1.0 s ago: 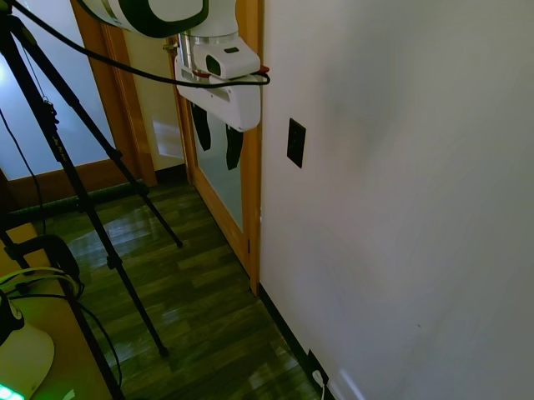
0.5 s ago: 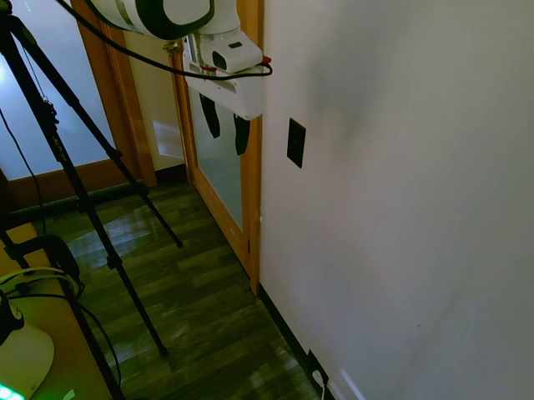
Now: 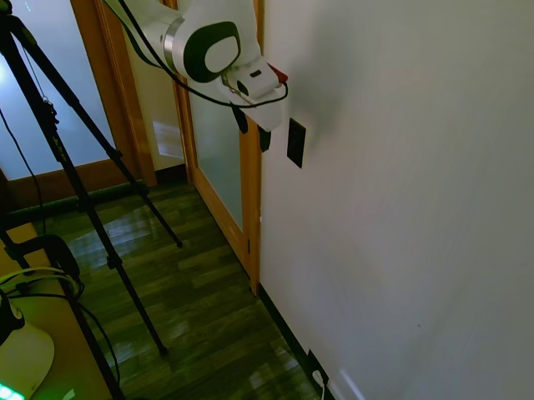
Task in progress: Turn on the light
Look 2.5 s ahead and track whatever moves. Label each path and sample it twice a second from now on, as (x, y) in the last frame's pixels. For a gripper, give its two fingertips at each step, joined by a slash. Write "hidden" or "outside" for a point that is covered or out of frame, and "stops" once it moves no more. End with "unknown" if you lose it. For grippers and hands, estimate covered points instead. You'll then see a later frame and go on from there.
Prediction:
robot gripper: (244, 133)/(264, 152) (265, 132)/(280, 150) (285, 143)/(295, 154) (290, 147)/(295, 153) (292, 147)/(296, 151) (295, 142)/(297, 145)

